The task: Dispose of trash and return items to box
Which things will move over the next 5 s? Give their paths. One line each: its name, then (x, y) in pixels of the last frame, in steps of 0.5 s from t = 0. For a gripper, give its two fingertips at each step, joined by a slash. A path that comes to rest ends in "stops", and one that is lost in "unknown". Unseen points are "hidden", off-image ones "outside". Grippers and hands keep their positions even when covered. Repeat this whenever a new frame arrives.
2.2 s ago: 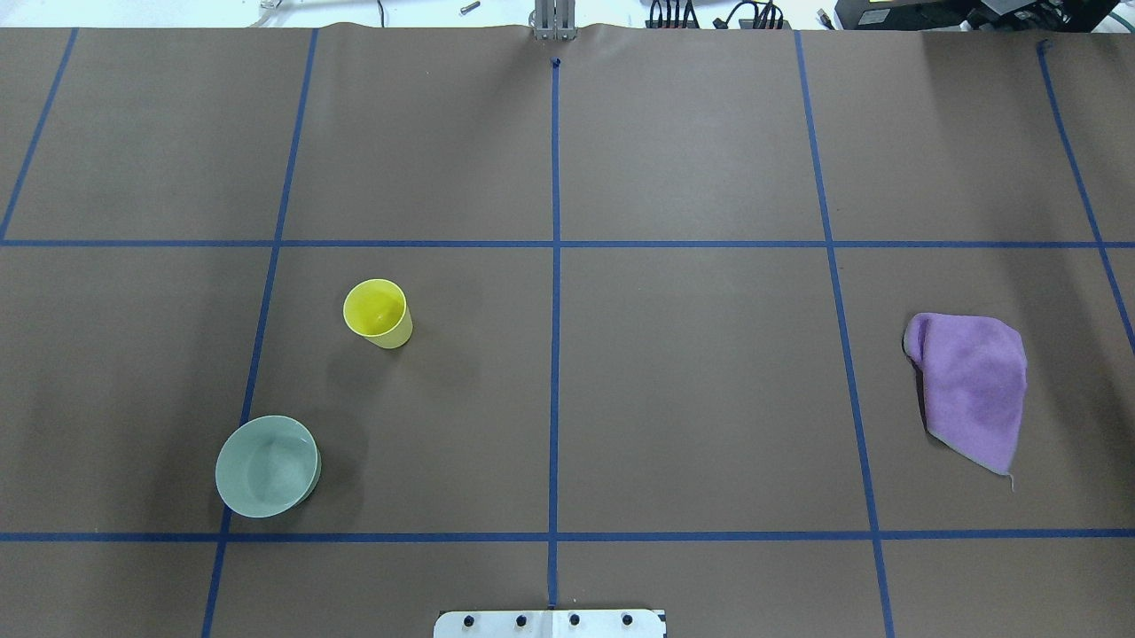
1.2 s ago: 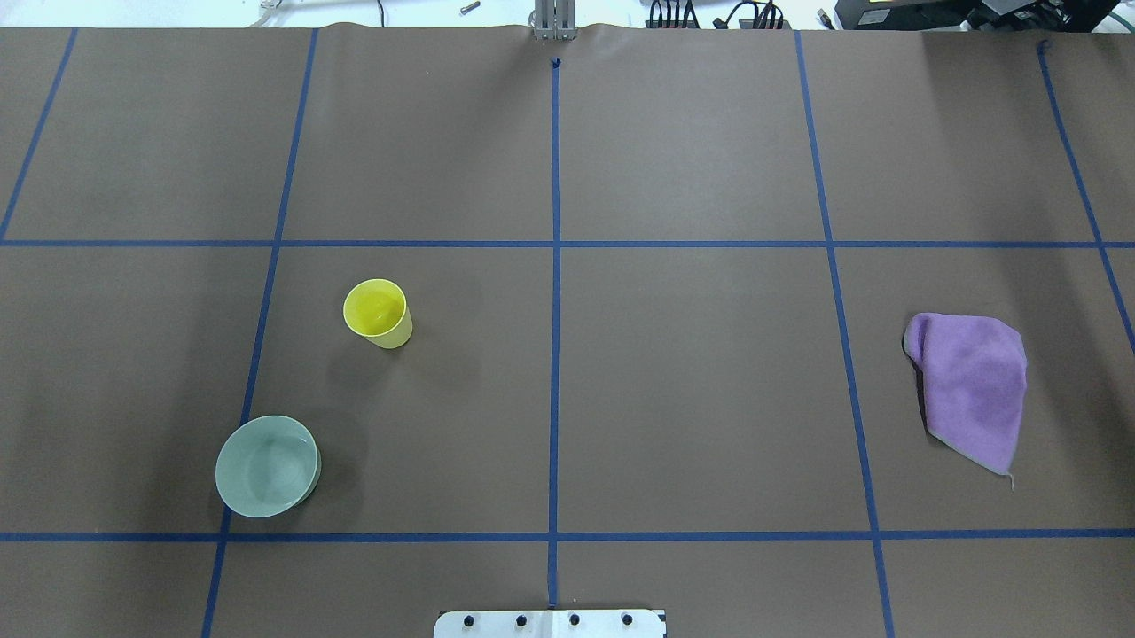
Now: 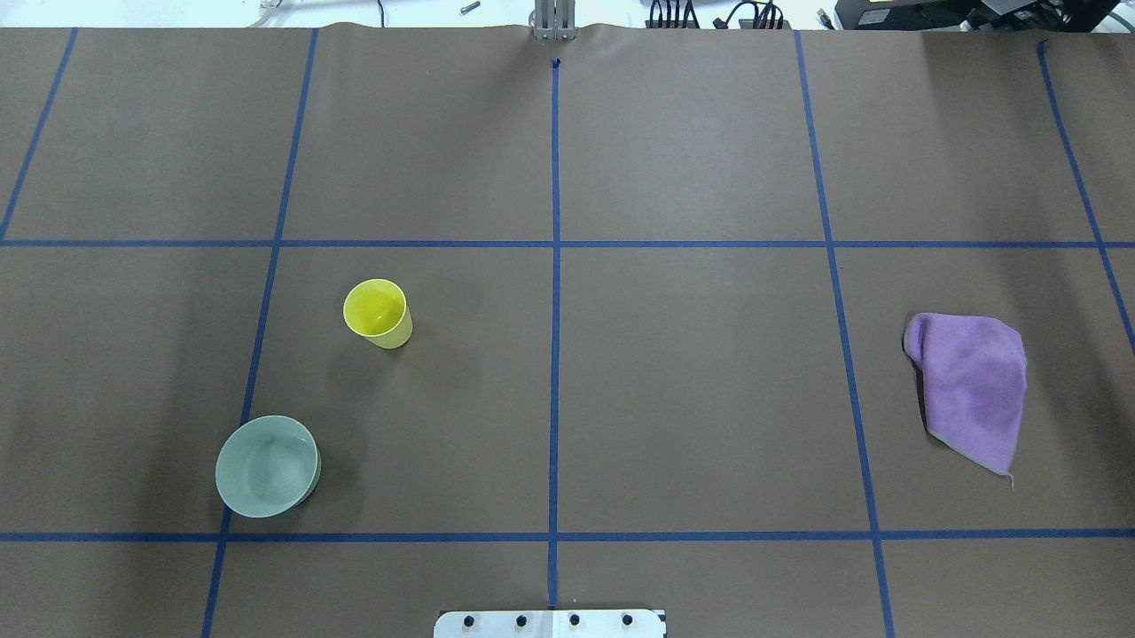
yellow cup: (378, 314) (378, 314) (378, 314) (378, 314) (378, 314) (378, 314) (381, 314) (387, 308) (352, 260) (218, 158) hidden
robot's left gripper: outside outside (1, 193)/(70, 188) (128, 285)/(200, 273) (256, 331)/(325, 312) (312, 313)/(375, 294) (338, 322)/(379, 311) (367, 324)/(369, 323) (331, 279)/(333, 278) (195, 178)/(197, 177) outside
robot's right gripper: outside outside outside outside outside outside outside outside (1060, 252)/(1119, 249) (979, 307)/(1038, 294) (950, 346)/(1005, 327)

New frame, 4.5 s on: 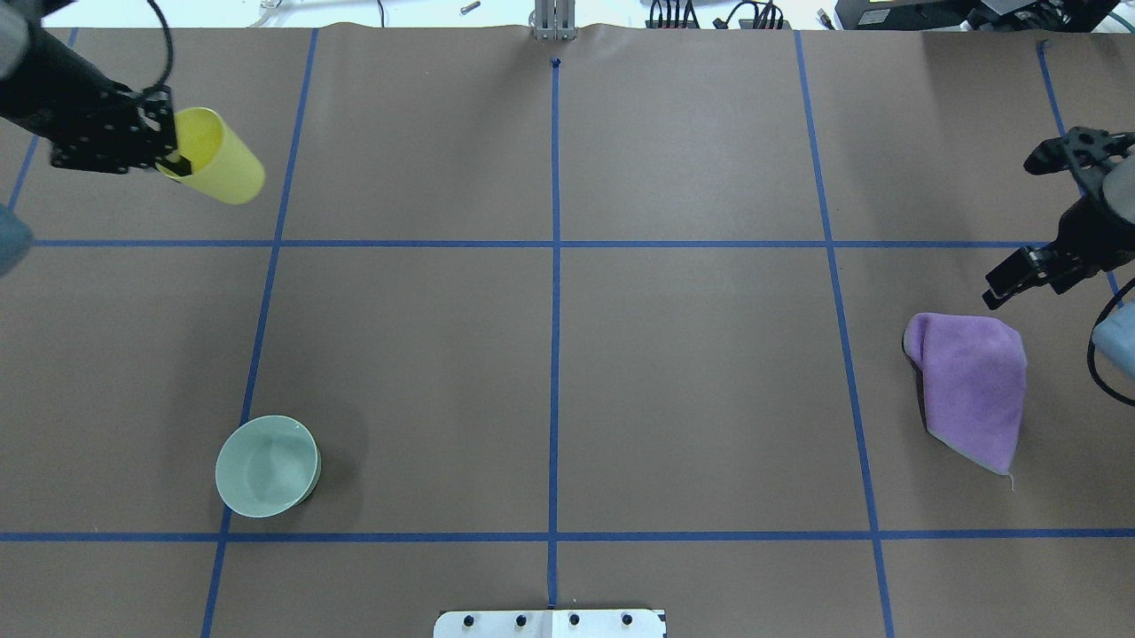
purple cloth: (970, 386) (970, 386) (970, 386) (972, 375) (974, 353) (980, 331) (1015, 301) (1049, 272) (1078, 255) (1107, 238) hidden
robot's left gripper: (186, 175)/(188, 175) outside outside outside outside outside outside outside outside outside outside
robot's right gripper: (977, 309)/(1036, 296) (950, 346)/(1005, 328) (960, 355)/(985, 347) (966, 350)/(967, 350) (959, 335)/(960, 335) (990, 307)/(991, 307) (1025, 283)/(1027, 282) (1072, 249)/(1073, 249) (1113, 224)/(1115, 224) outside outside

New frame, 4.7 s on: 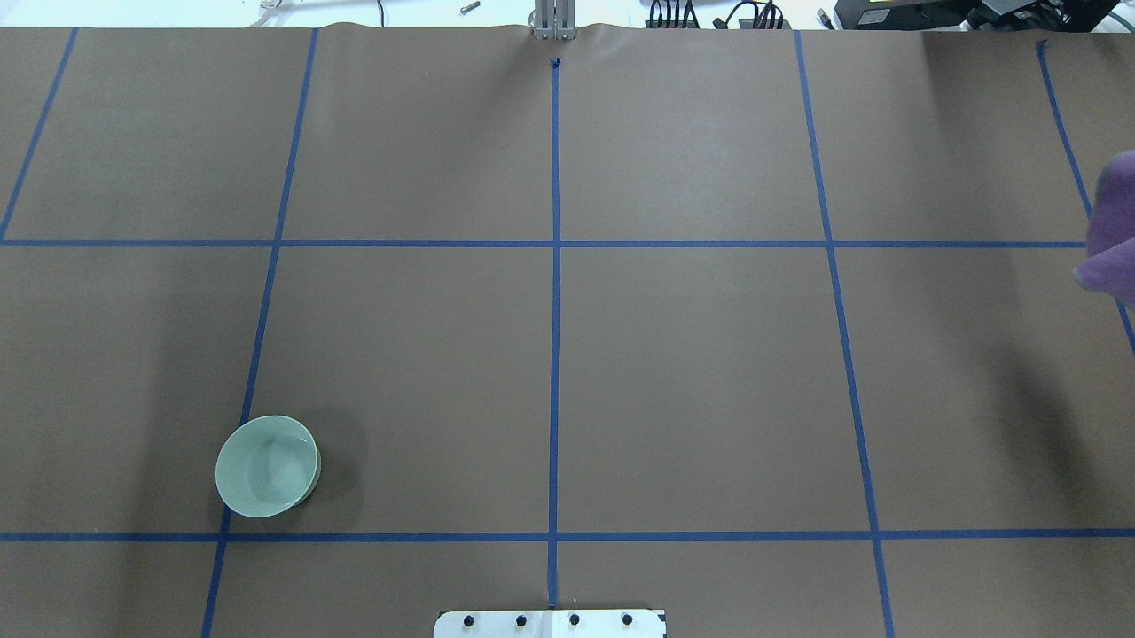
pale green bowl: (268, 466) (268, 466) (268, 466) (268, 466) (268, 466) (268, 466) (268, 466) (274, 456) (282, 442) (197, 366) (86, 273)
robot's left gripper: outside outside outside (95, 347)/(159, 328) (189, 414)/(253, 397) (198, 444)/(263, 430) (210, 456)/(267, 444) (238, 454)/(253, 451) (243, 454)/(244, 454) (208, 399)/(210, 399) (100, 283)/(101, 283)

